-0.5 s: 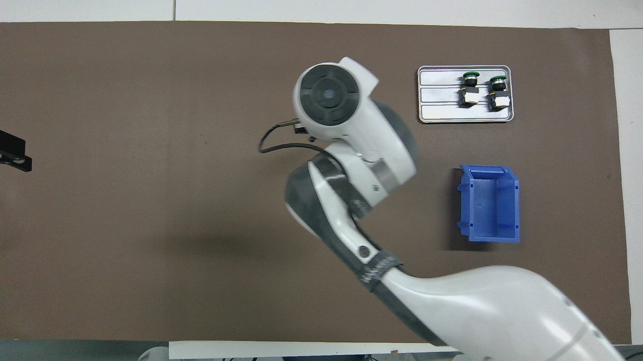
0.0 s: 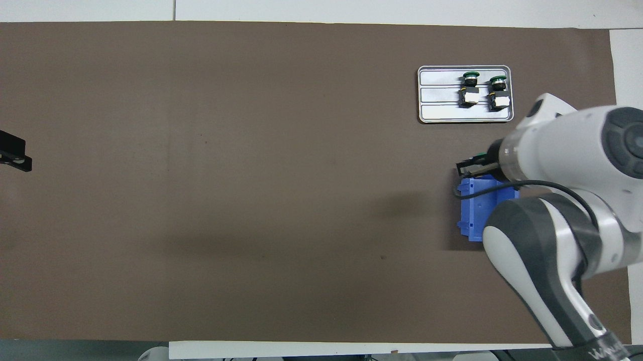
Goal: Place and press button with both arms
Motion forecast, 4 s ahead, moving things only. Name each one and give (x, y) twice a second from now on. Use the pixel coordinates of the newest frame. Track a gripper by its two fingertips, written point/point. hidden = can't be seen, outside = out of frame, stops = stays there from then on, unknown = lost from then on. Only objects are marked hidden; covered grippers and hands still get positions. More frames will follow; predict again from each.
green push button: (479, 160) (483, 170) (487, 180) (490, 189) stops
robot's right gripper: (487, 166)/(472, 170) (511, 185)/(496, 187) (495, 185)/(482, 186) (492, 188)/(479, 189) (496, 188)/(477, 189) (505, 182)/(480, 184) (573, 167)/(526, 170) outside/(610, 162) outside/(609, 158)

